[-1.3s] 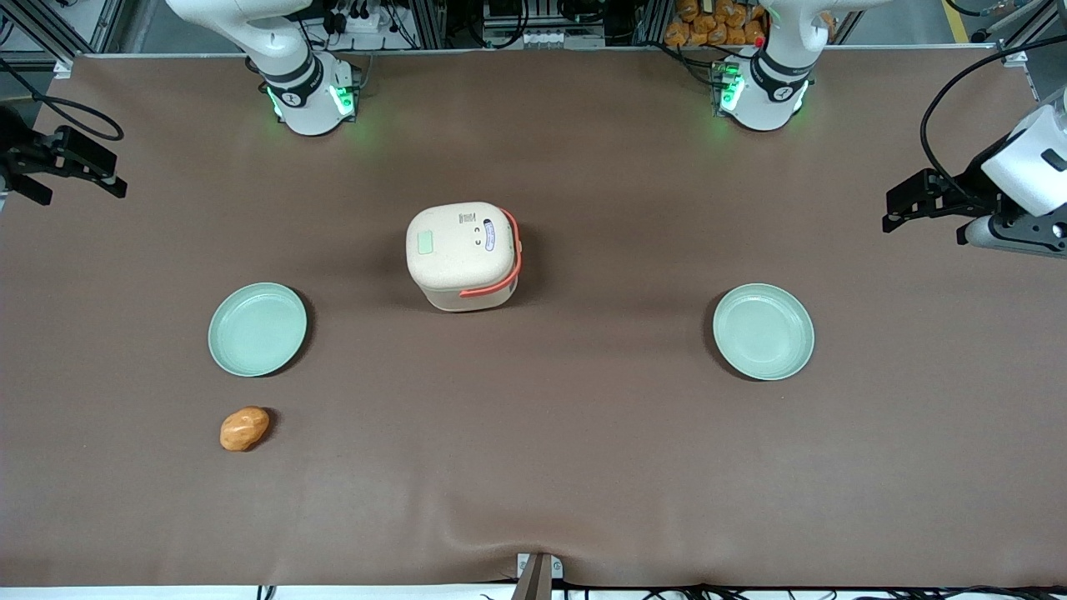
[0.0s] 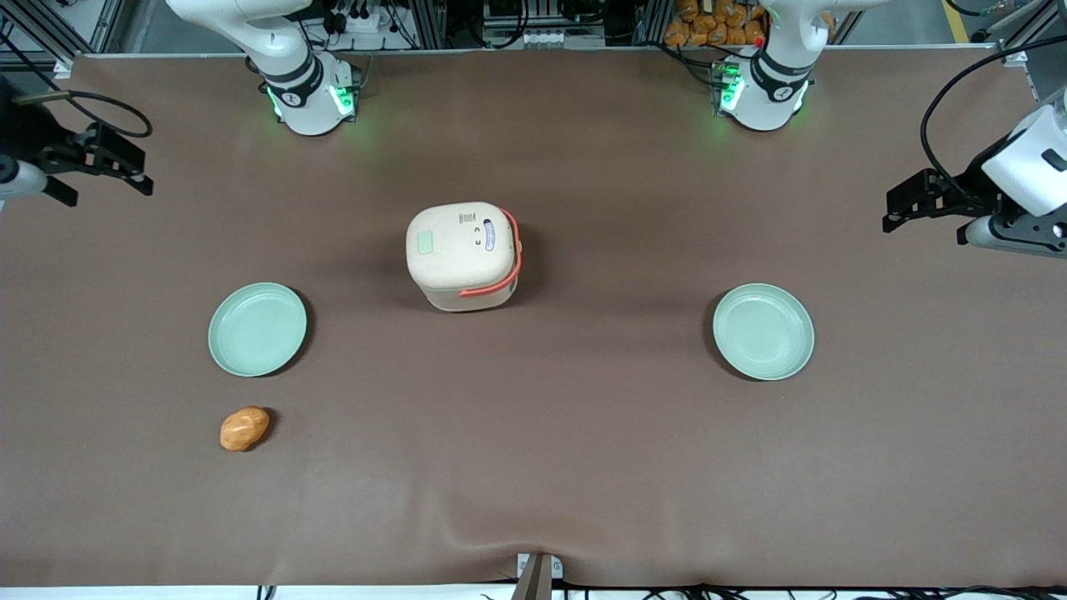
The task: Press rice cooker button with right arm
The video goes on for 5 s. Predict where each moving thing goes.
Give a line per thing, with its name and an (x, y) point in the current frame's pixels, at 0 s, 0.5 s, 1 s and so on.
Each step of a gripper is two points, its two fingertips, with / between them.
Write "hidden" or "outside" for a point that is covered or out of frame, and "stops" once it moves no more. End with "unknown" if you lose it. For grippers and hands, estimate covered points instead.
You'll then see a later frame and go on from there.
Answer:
white rice cooker lid: (460, 243) (460, 243) (460, 243) (460, 243) (460, 243) (460, 243) (460, 243) (460, 243) (461, 243) (474, 232) (487, 221)
left gripper: (152, 190)/(152, 183) (227, 194)/(227, 188) (303, 198)/(303, 193) (371, 204)/(371, 199) (396, 218)/(396, 214) (421, 232)/(421, 228) (425, 242)/(425, 238) (426, 243)/(426, 240) (420, 242)/(421, 239) (339, 228)/(340, 224) (258, 214)/(259, 208)

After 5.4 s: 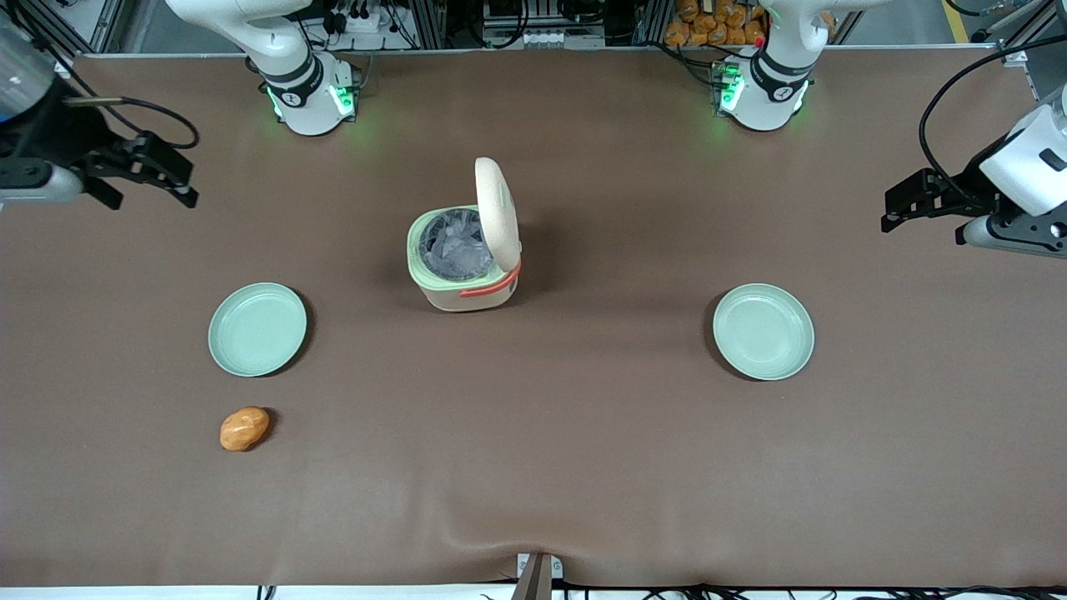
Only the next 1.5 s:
left gripper: (195, 203)/(197, 197) (141, 200)/(143, 193) (135, 197)/(137, 190) (127, 198)/(128, 192)

